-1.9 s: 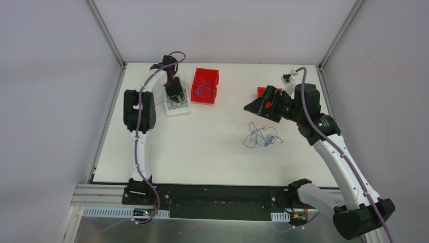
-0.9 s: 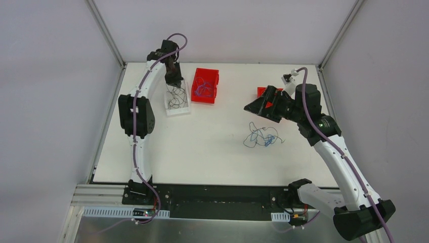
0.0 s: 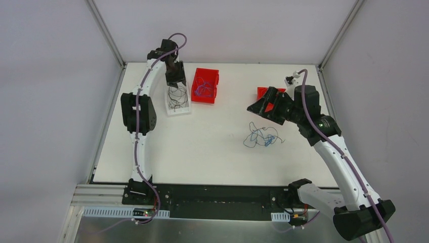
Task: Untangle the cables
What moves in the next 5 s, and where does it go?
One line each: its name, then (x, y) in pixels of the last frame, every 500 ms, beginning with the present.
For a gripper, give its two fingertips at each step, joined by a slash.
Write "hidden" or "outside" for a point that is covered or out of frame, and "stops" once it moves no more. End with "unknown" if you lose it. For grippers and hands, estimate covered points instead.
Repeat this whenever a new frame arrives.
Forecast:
blue cable: (265, 140) (265, 140) (265, 140) (254, 142) (243, 144) (242, 144) (242, 144) (242, 144) (242, 144) (241, 142) (235, 140)
black cable: (260, 135) (260, 135) (260, 135) (248, 138) (239, 138) (239, 138) (239, 138) (239, 138) (238, 138) (235, 135) (232, 132)
robot's left gripper: (179, 86)/(186, 85) (172, 92)/(191, 90) (180, 123)/(199, 123) (195, 127)/(211, 128) (204, 133)/(219, 135) (214, 134)/(229, 137) (221, 134)/(234, 137) (224, 133)/(236, 135) (231, 134)/(231, 135) (232, 127)/(232, 127) (230, 123)/(231, 123)
robot's right gripper: (249, 108)/(263, 114) (260, 115)/(277, 125) (257, 124)/(273, 133) (240, 132)/(253, 140) (231, 128)/(243, 136) (252, 132)/(264, 141) (251, 141)/(261, 152) (253, 143)/(262, 152) (251, 141)/(258, 147) (247, 136)/(254, 140) (248, 136)/(255, 140)

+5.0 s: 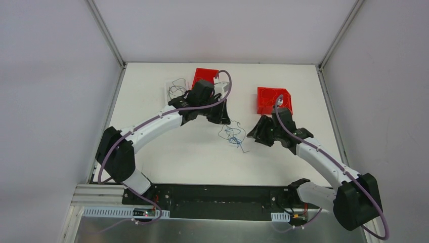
blue cable: (235, 140) (232, 140) (233, 140) (234, 141) (240, 132) (262, 125) (274, 132) (278, 140) (251, 120) (219, 94) (206, 85)
black cable: (232, 132) (230, 130) (230, 131) (230, 133) (222, 126) (217, 125) (193, 120) (145, 121) (139, 122) (143, 123) (145, 124)
robot's left gripper: (230, 122)/(231, 122) (230, 119)/(230, 119) (230, 121)/(230, 121) (231, 121)/(231, 121) (213, 115)/(213, 115) (165, 110)/(165, 110) (127, 112)/(127, 112) (111, 111)/(112, 111) (126, 108)/(126, 107) (137, 110)/(137, 110) (140, 111)/(140, 111)
robot's right gripper: (248, 135)/(255, 139) (251, 127)/(259, 134) (243, 128)/(247, 139) (230, 133)/(233, 143) (243, 129)/(243, 129) (280, 124)/(280, 124) (304, 132)/(304, 132) (305, 131)/(305, 131) (257, 101)/(257, 101) (215, 79)/(215, 79) (204, 70)/(204, 70)

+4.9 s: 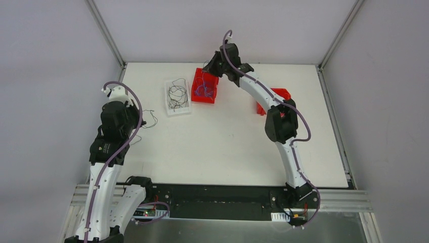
black cable: (145, 124) (145, 124) (151, 126) (178, 126) (206, 130) (224, 135) (228, 137) (226, 141) (223, 145) stops
robot's left gripper: (140, 111)/(140, 111) (142, 111)/(142, 111) (153, 111)/(153, 111) (185, 106)/(185, 106) (197, 96)/(197, 96) (205, 121)/(205, 121) (218, 126)/(219, 126) (226, 129)/(230, 130) (221, 126)/(234, 135) (204, 125)/(223, 128) (206, 137)/(223, 134)
robot's right gripper: (204, 70)/(204, 70) (204, 81)/(212, 85) (207, 69)/(218, 74) (238, 94)/(250, 99) (248, 107)/(260, 111) (255, 108)/(271, 114) (254, 127)/(270, 134) (249, 134)/(263, 142) (255, 128)/(269, 137) (259, 126)/(272, 136) (260, 126)/(272, 135)

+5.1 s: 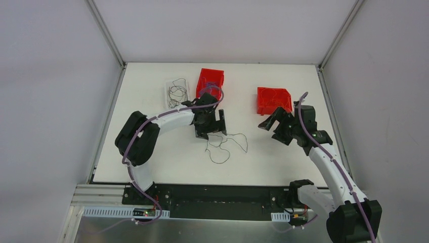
black cable: (225, 145) (228, 145) (230, 146) (232, 144) (231, 142) (231, 142) (234, 140) (210, 123) (191, 106) (176, 92) (174, 93)
robot's left gripper: (209, 138)/(226, 134) (217, 134)/(235, 136) (221, 137)/(227, 139) (222, 137)/(222, 137) (222, 130)/(238, 136) (223, 137)/(240, 144) (230, 139)/(230, 139) (211, 113)/(211, 113) (185, 97)/(186, 96) (170, 90)/(170, 90) (167, 87)/(167, 87)

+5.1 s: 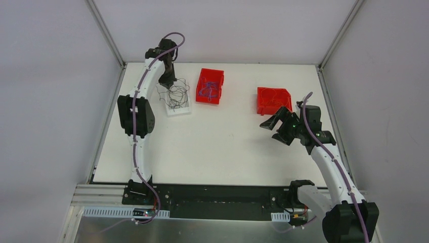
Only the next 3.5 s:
robot's left gripper: (169, 87)/(169, 87) (178, 96)/(178, 96) (176, 95)/(181, 95) (169, 83)/(181, 81) (166, 112)/(184, 107) (152, 132)/(170, 126) (143, 124)/(162, 118) (137, 120)/(156, 114)
robot's right gripper: (261, 125)/(273, 135) (262, 126)/(273, 136) (262, 125)/(273, 135) (262, 124)/(273, 135) (270, 114)/(281, 123) (273, 120)/(288, 127) (281, 117)/(297, 124) (282, 118)/(298, 126)

